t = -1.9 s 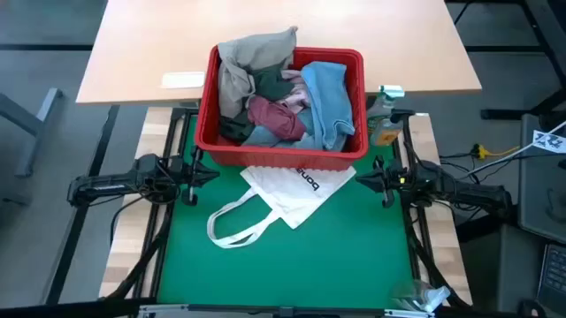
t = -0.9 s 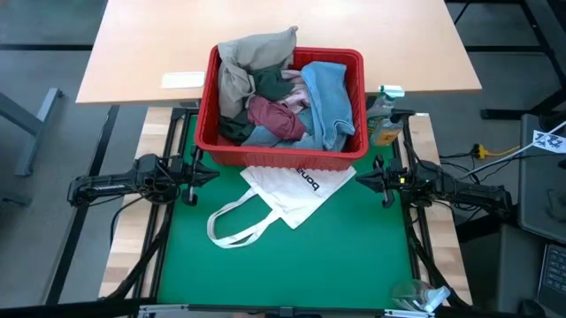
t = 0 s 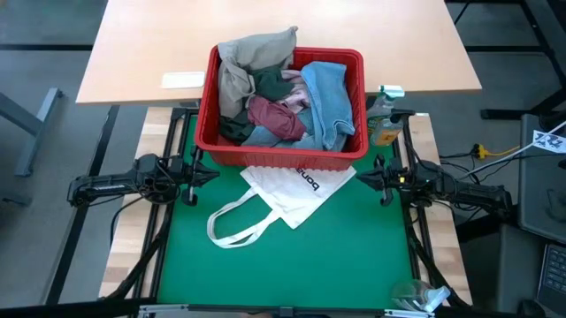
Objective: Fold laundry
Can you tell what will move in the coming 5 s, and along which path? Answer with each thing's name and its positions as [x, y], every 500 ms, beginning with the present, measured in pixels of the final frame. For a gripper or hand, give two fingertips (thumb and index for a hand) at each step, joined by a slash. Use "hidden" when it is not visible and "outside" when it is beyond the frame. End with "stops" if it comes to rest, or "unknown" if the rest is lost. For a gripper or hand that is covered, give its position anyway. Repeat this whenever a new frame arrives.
human hand: outside outside outside outside outside outside [481, 32]/[466, 32] [530, 63]/[519, 69] outside outside outside
robot's right gripper: [356, 176]/[356, 176] [356, 173]/[356, 172] [362, 169]/[361, 164] [378, 164]/[373, 153] [354, 149]/[355, 135] [317, 120]/[325, 107] [302, 100]/[310, 89] [299, 96]/[307, 85] [294, 100]/[302, 90] [306, 91]/[317, 83] [315, 100]/[326, 93]

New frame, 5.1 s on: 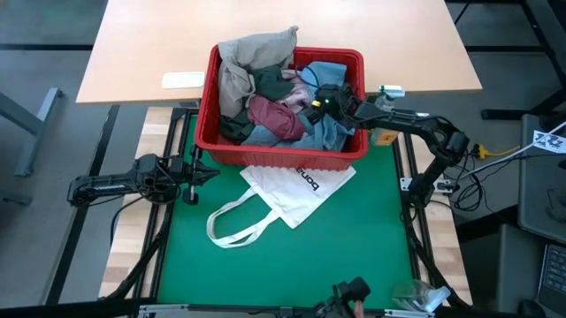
light blue jeans: [317, 113] [317, 111] [318, 110] [323, 99] [326, 94] stops
robot's left gripper: [221, 172]/[221, 173] [221, 172]/[221, 173] [219, 171]/[219, 172] [212, 166]/[212, 167] [218, 154]/[218, 155] [258, 147]/[258, 151] [298, 135]/[301, 147] [312, 129]/[317, 138] [314, 123]/[320, 131] [314, 125]/[320, 132] [316, 128]/[322, 136]
robot's right gripper: [316, 101]/[326, 94] [321, 95]/[322, 94] [315, 66]/[316, 66] [326, 33]/[326, 33] [336, 21]/[336, 20] [336, 20]/[336, 20] [336, 21]/[336, 21] [335, 23]/[335, 23] [333, 26]/[333, 26] [332, 28]/[332, 28] [327, 27]/[327, 27]

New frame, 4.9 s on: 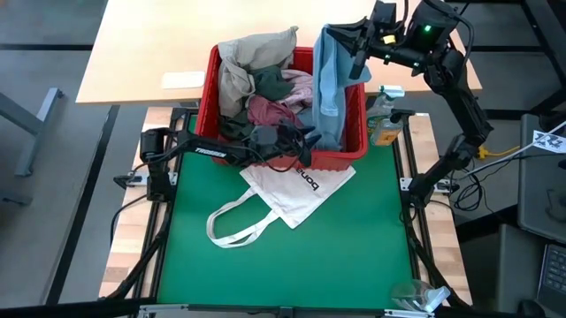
light blue jeans: [326, 94] [324, 95] [321, 94] [311, 88] [301, 88] [294, 99] [291, 113] [288, 133] [282, 171] [279, 182] [277, 188]
robot's left gripper: [316, 128]/[321, 135] [330, 125]/[335, 132] [332, 116]/[332, 117] [311, 91]/[311, 91] [281, 68]/[281, 68] [255, 54]/[255, 54] [259, 76]/[259, 77] [270, 174]/[269, 175] [241, 246]/[241, 247] [247, 246]/[247, 246] [248, 245]/[248, 245]
robot's right gripper: [329, 27]/[329, 27] [316, 32]/[317, 32] [319, 32]/[319, 31] [348, 7]/[348, 6] [357, 18]/[359, 16] [363, 31]/[372, 22] [352, 86]/[356, 77] [356, 98]/[360, 90] [349, 107]/[351, 100] [337, 142]/[336, 132] [291, 143]/[290, 131]

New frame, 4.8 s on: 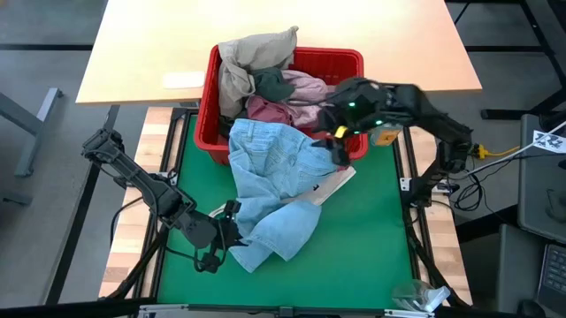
robot's right gripper: [310, 145]/[309, 133] [263, 129]/[263, 118] [257, 123]/[258, 114] [260, 137]/[259, 129] [261, 135]/[262, 128] [258, 128]/[260, 120] [258, 143]/[258, 136] [259, 143]/[259, 143] [277, 164]/[277, 164] [310, 202]/[309, 201] [309, 183]/[309, 182]

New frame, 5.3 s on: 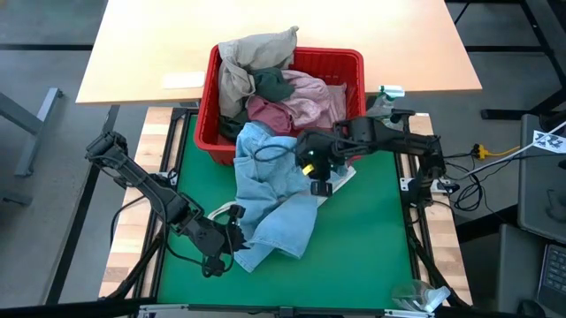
light blue jeans: [278, 190] [278, 190] [280, 191] [283, 193] [287, 196] [296, 205] [305, 209] stops
robot's left gripper: [250, 248]/[250, 249] [250, 248]/[250, 249] [250, 248]/[250, 248] [249, 248]/[249, 248] [250, 248]/[250, 249] [254, 237]/[254, 243] [257, 239]/[257, 251] [254, 260]/[252, 271] [256, 259]/[254, 269] [280, 259]/[278, 270] [281, 260]/[279, 269]
robot's right gripper: [307, 173]/[307, 166] [301, 146]/[303, 131] [286, 157]/[285, 146] [292, 172]/[292, 171] [324, 209]/[324, 208] [361, 224]/[361, 224] [390, 234]/[390, 234] stops

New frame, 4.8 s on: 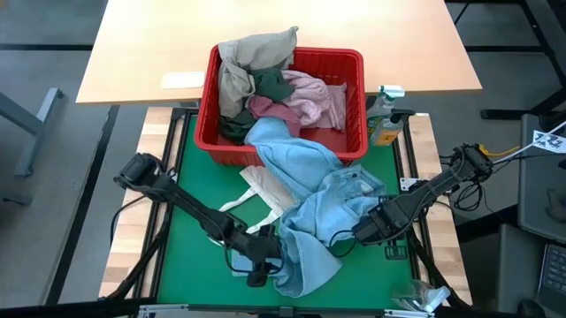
robot's left gripper: [281, 260]/[280, 270] [279, 256]/[278, 266] [268, 257]/[268, 257] [264, 266]/[264, 269] [266, 260]/[264, 272] [267, 250]/[265, 263] [268, 242]/[266, 254] [266, 250]/[266, 251] [235, 237]/[235, 237] [197, 223]/[197, 223] [181, 239]/[182, 241]
robot's right gripper: [394, 234]/[394, 233] [392, 235]/[392, 234] [391, 233]/[390, 232] [390, 233]/[390, 232] [390, 233]/[390, 232] [390, 233]/[390, 232] [390, 233]/[390, 232] [390, 233]/[390, 232] [396, 239]/[395, 238] [404, 247]/[403, 246] [417, 259]/[416, 258]

